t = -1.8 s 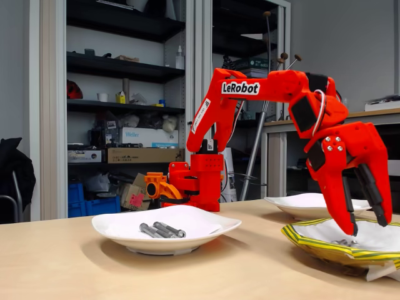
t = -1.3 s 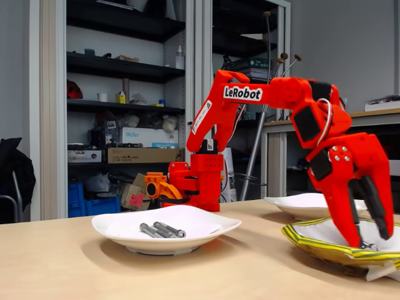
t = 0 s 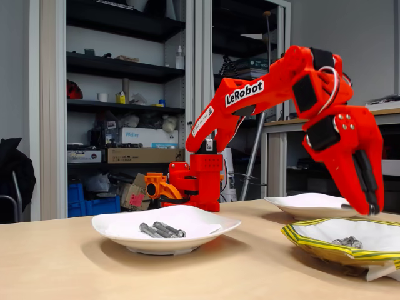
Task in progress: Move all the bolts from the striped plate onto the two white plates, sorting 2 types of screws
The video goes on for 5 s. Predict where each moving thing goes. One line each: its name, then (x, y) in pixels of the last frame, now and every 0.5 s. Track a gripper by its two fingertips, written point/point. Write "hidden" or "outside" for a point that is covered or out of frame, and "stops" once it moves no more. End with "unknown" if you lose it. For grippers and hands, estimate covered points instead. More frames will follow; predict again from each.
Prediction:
short silver bolt: (359, 208) (349, 196) (335, 193) (320, 207) (318, 207) (318, 207) hidden (318, 207) stops
short silver bolt: (354, 243) (354, 243) (354, 243) (354, 243) (354, 243) (352, 243) (351, 243) (357, 244) (359, 234) (365, 209) (352, 197)
gripper: (379, 214)/(378, 214) (374, 184)/(374, 184) (350, 186)/(342, 188) (393, 199)/(380, 204) (389, 223)/(370, 227) (384, 240)/(367, 244) (365, 239)/(349, 242) (372, 249)/(358, 252) (371, 245)/(369, 245) (368, 210)/(366, 210) (376, 194)/(375, 194)

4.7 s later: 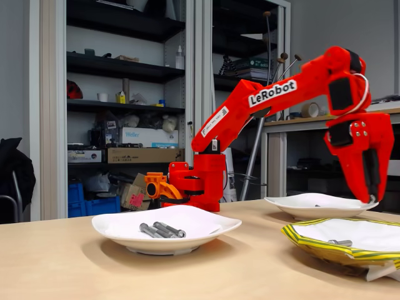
short silver bolt: (369, 197) (341, 196) (327, 200) (333, 207) hidden hidden hidden hidden hidden hidden hidden
short silver bolt: (340, 243) (340, 243) (340, 243) (340, 243) (340, 243) (340, 243) (339, 243) (340, 243) (342, 237) (344, 202) (329, 181)
gripper: (377, 201)/(376, 201) (360, 194)/(359, 194) (328, 199)/(324, 200) (365, 194)/(356, 198) (368, 199)/(364, 199) (339, 222)/(346, 217) (322, 238)/(333, 237) (332, 247)/(338, 249) (342, 250)/(342, 250) (354, 209)/(354, 209) (330, 183)/(330, 183)

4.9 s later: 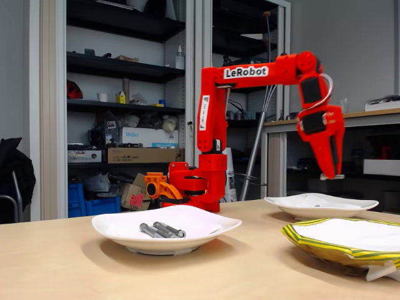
short silver bolt: (333, 177) (314, 198) (304, 206) stops
gripper: (336, 178)/(336, 178) (331, 195)/(326, 197) (344, 186)/(344, 186) (296, 191)/(296, 191) (253, 216)/(253, 216) (238, 222)/(238, 222) stops

